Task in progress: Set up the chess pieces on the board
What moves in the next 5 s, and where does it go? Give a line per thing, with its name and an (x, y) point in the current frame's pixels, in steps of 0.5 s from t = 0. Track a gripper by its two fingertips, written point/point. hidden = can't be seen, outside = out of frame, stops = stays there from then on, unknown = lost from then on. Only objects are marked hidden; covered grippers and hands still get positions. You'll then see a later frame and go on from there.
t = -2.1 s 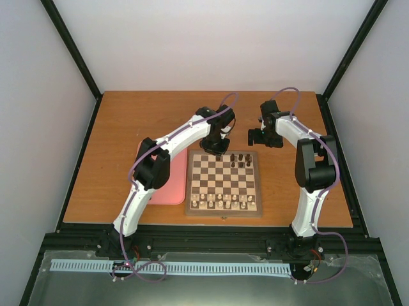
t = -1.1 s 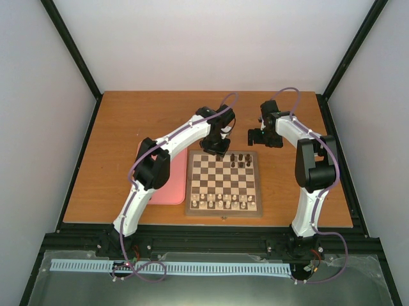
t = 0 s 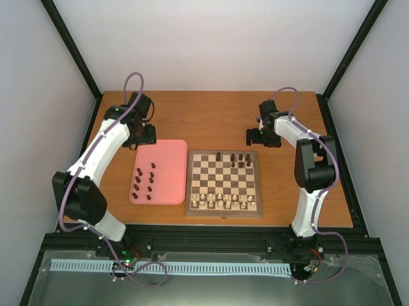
tall dark chess piece: (140, 172) (140, 172) (140, 172) (140, 172) (140, 172) (142, 161) (180, 138) (217, 130) (227, 149) (225, 151) (225, 153)
robot's left gripper: (133, 142)/(151, 141) (130, 167)/(143, 164) (135, 169)/(145, 166) (135, 172)/(143, 170) (139, 171)/(142, 170) (140, 161)/(143, 160) (180, 138)/(182, 138) (218, 131)/(220, 131) (226, 149)/(228, 149) (225, 151)/(227, 152) (224, 154)/(226, 155)

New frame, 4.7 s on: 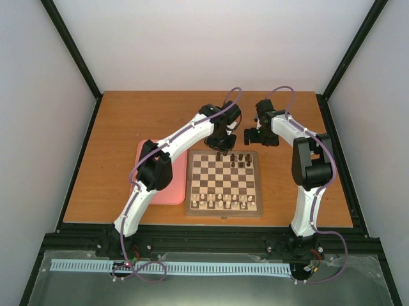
robot's left gripper: (225, 152)/(227, 152) (224, 155)/(226, 156) (226, 154)/(228, 155) (227, 153)/(229, 153) (226, 153)/(230, 154) (225, 152)/(231, 154) (222, 145)/(233, 148) (176, 118)/(190, 119) (140, 162)/(151, 161) (148, 166)/(157, 165) (149, 166)/(155, 166)

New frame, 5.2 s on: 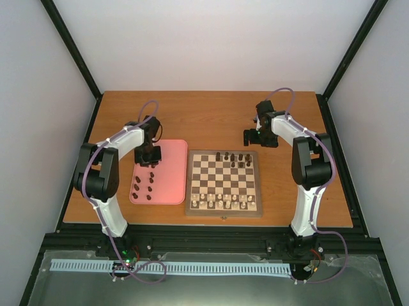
dark chess pawn: (153, 166) (153, 164) (189, 161) (214, 160) (220, 162) (226, 164) stops
robot's left gripper: (149, 166)/(154, 166) (152, 165)/(153, 165) (190, 149)/(192, 150) (217, 160)/(219, 160) (225, 165)/(227, 166) (225, 167)/(227, 168) (226, 166)/(228, 167) (225, 166)/(228, 167) (224, 165)/(228, 167) (224, 164)/(229, 167) (223, 153)/(230, 156)

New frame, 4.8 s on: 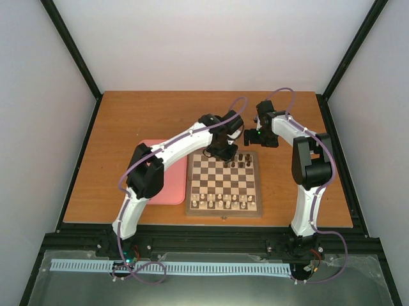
dark chess pawn: hidden (152, 175) (152, 175) (152, 175) (152, 175) (152, 175) (162, 166) (186, 155) (215, 158) (216, 160) (217, 161)
robot's left gripper: (224, 159)/(230, 161) (199, 143)/(208, 146) (157, 163)/(169, 160) (148, 172)/(159, 167) (149, 175)/(158, 171) (151, 175)/(155, 174) (154, 171)/(155, 171) (190, 155)/(192, 155) (216, 159)/(217, 159) (216, 162)/(217, 162) (217, 166)/(219, 166)
robot's right gripper: (245, 145)/(266, 146) (245, 145)/(266, 146) (245, 139)/(267, 140) stops

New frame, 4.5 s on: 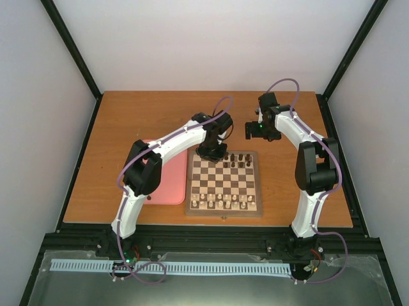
robot's left gripper: (216, 162)/(217, 162) (217, 166)/(219, 166) (218, 166)/(221, 166) (219, 164)/(222, 164) (217, 164)/(222, 165) (216, 163)/(223, 165) (209, 147)/(221, 150) (145, 163)/(164, 161) (131, 178)/(146, 171) (136, 180)/(147, 174) (138, 181)/(145, 178)

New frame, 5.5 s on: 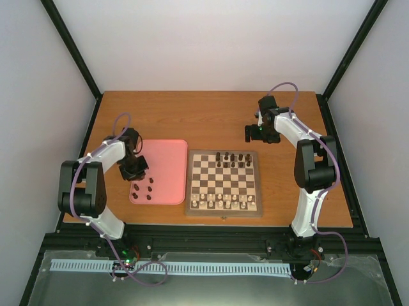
dark chess bishop: (139, 177) (176, 167) (204, 159) (209, 156) stops
robot's left gripper: (141, 179)/(143, 178) (169, 154)/(171, 153) (207, 158)/(209, 157) (208, 158)/(210, 158) (210, 159)/(212, 159) (210, 159)/(214, 159) (209, 159)/(215, 159) (209, 156)/(216, 156) (193, 139)/(205, 140) (132, 171)/(147, 167) (129, 186)/(140, 181)

